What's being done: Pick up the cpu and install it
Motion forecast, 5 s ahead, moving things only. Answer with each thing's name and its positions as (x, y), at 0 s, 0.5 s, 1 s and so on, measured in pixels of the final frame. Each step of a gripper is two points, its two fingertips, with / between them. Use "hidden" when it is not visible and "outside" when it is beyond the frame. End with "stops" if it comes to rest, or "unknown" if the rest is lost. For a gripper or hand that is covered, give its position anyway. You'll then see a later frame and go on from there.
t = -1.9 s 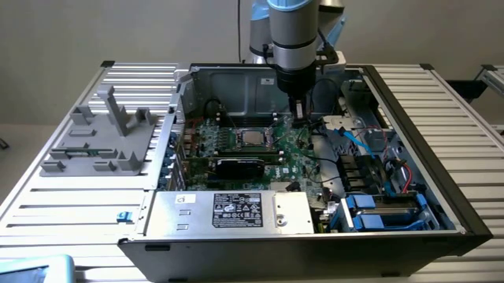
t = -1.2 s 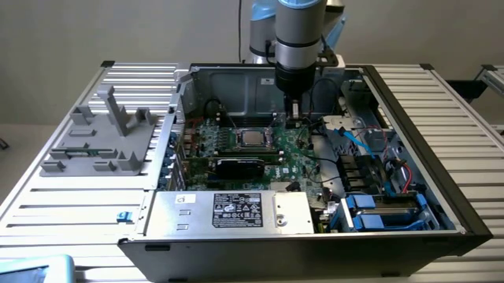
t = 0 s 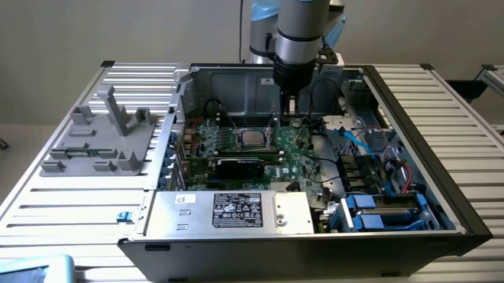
metal CPU socket load plate: (269, 130) (268, 129) (267, 128) (260, 132) (254, 137) stops
thin metal socket lever: (276, 133) (274, 133) (272, 132) (270, 132) (267, 132) (264, 134) (261, 135) (258, 136) (256, 139) (253, 142) (252, 144)
gripper: (284, 125)/(284, 124) (282, 123)/(282, 123) (277, 123)/(277, 122) (272, 123)/(272, 123) (269, 123)/(269, 123) (265, 124)/(265, 123) (259, 124)/(259, 124) (250, 126)/(250, 126) (245, 129)/(245, 129) (241, 132)/(241, 131) (239, 134)/(239, 134)

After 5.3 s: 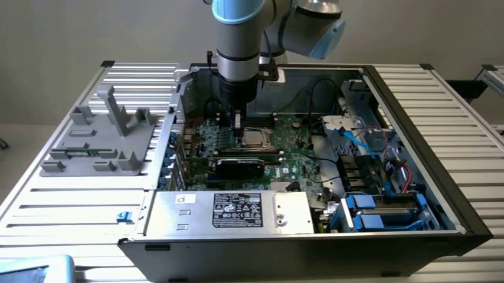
gripper: (238, 135)/(238, 135) (238, 136)/(238, 135) (238, 136)/(238, 136) (238, 137)/(238, 137) (238, 138)/(238, 137) (237, 138)/(237, 137) (235, 138)/(235, 137) (230, 137)/(230, 136) (226, 132)/(226, 132) (223, 125)/(223, 125) (221, 118)/(221, 117)

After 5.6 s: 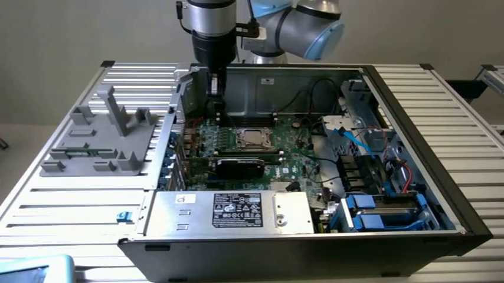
gripper: (220, 109)/(220, 108) (218, 103)/(218, 103) stops

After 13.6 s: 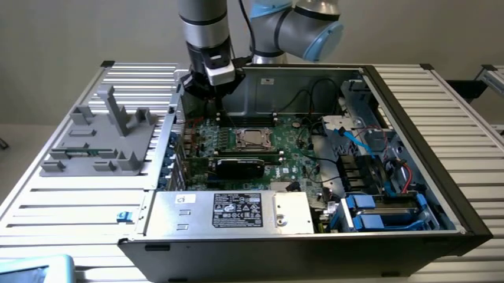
thin metal socket lever: (229, 118) (229, 118) (230, 117) (230, 117) (232, 117) (233, 116) (235, 116) (236, 115) (237, 115) (239, 115) (242, 116)
gripper: (219, 108)/(219, 108) (219, 109)/(219, 109) (219, 110)/(220, 110) (221, 110)/(222, 110) (223, 110)/(224, 109) (225, 106)/(226, 106) (227, 105)/(228, 105) (229, 105)/(230, 105) (232, 105)/(232, 105) (236, 105)/(237, 105) (237, 105)/(238, 105)

